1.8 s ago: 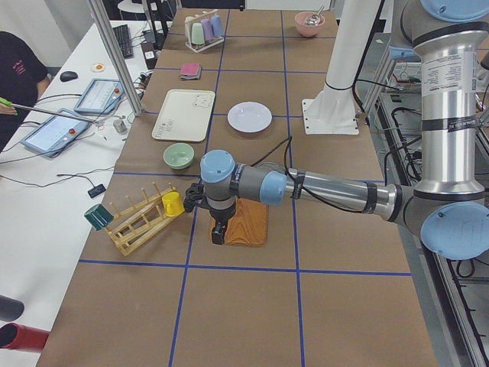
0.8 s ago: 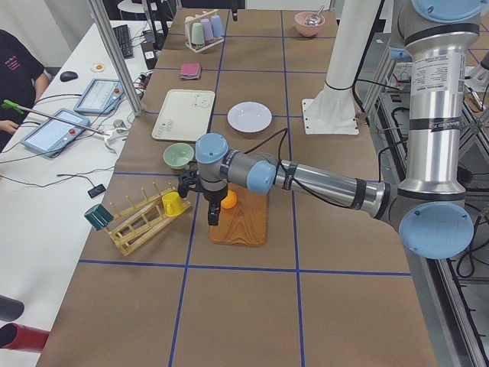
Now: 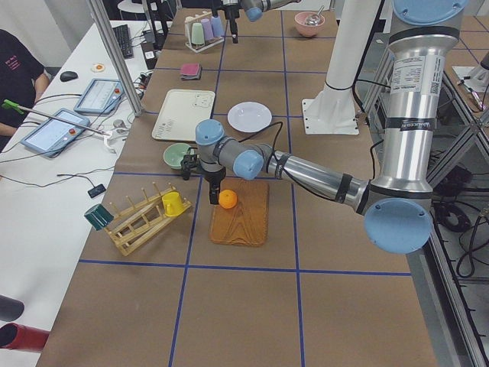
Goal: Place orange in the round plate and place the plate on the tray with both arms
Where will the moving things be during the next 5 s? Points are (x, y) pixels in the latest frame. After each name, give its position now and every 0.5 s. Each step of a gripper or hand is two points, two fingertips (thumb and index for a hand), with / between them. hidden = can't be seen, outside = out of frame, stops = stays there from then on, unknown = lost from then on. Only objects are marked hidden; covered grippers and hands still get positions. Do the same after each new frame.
orange: (228, 199) (228, 199) (228, 199) (228, 199) (228, 199) (226, 172) (225, 139) (235, 129) (246, 118) (247, 119) (246, 122)
left gripper: (214, 204)/(215, 198) (216, 203)/(216, 197) (219, 204)/(219, 196) (223, 205)/(222, 196) (226, 205)/(225, 196) (226, 179)/(224, 171) (226, 146)/(224, 138) (238, 135)/(234, 128) (249, 124)/(245, 117) (250, 121)/(246, 114) (248, 119)/(244, 113)
right gripper: (235, 44)/(235, 40) (241, 62)/(241, 58) (243, 67)/(243, 63) (245, 70)/(245, 66) (246, 73)/(246, 69) (246, 80)/(247, 76) (246, 88)/(247, 85) (249, 95)/(250, 94) (252, 101)/(252, 104) stops

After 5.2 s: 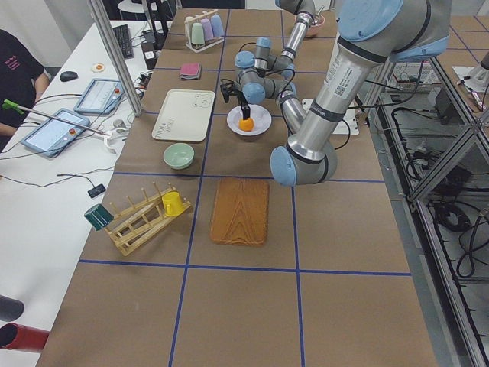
orange: (246, 124) (245, 128) (240, 124) (232, 120) (213, 117) (194, 115) (176, 113) (179, 113) stops
round white plate: (249, 119) (248, 122) (243, 118) (235, 114) (217, 113) (198, 111) (181, 109) (183, 111) stops
left gripper: (247, 119)/(244, 112) (240, 115)/(238, 110) (235, 115)/(233, 109) (230, 117)/(229, 111) (223, 132)/(222, 126) (215, 147)/(216, 141) (208, 161)/(209, 154) (207, 162)/(209, 155) (208, 180)/(211, 173) (209, 200)/(213, 192) (211, 219)/(214, 211)
right gripper: (252, 104)/(252, 107) (250, 102)/(250, 105) (246, 98)/(246, 101) (240, 94)/(240, 97) (225, 93)/(226, 96) (210, 92)/(211, 95) (197, 91)/(198, 95) (201, 87)/(204, 91) (210, 67)/(212, 68) (220, 45)/(221, 44) (229, 23)/(230, 20)
person's hand: (15, 128)/(16, 132) (15, 128)/(16, 132) (15, 128)/(16, 132) (15, 128)/(16, 132) (15, 128)/(16, 132) (15, 128)/(16, 132) (15, 128)/(16, 132) (15, 128)/(16, 132) (15, 120)/(19, 126) (16, 112)/(22, 119) (17, 104)/(25, 113)

